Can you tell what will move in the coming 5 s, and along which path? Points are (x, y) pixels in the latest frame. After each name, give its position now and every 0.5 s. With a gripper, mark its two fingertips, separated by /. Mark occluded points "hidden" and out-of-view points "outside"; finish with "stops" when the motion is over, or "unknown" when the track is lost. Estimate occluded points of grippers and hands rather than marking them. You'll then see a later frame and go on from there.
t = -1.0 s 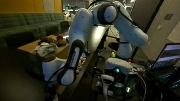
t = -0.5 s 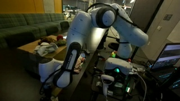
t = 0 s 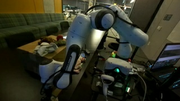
small pale crumpled item: (55, 99) hidden hidden hidden hidden hidden (58, 80) (58, 65) (57, 50) (56, 39) hidden
gripper: (56, 95)/outside (57, 96)/outside (57, 96)/outside (56, 97)/outside (53, 100)/outside (55, 99)/(55, 100) (58, 86)/(57, 87) (58, 66)/(58, 67) (56, 46)/(56, 47) (56, 37)/(56, 38) (55, 38)/(54, 38)

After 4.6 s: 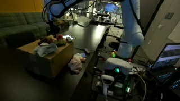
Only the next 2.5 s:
gripper: (56, 37)/(55, 37) (55, 38)/(54, 38) (56, 35)/(52, 36) (64, 30)/(58, 32) (75, 27)/(70, 29) (86, 27)/(82, 28)

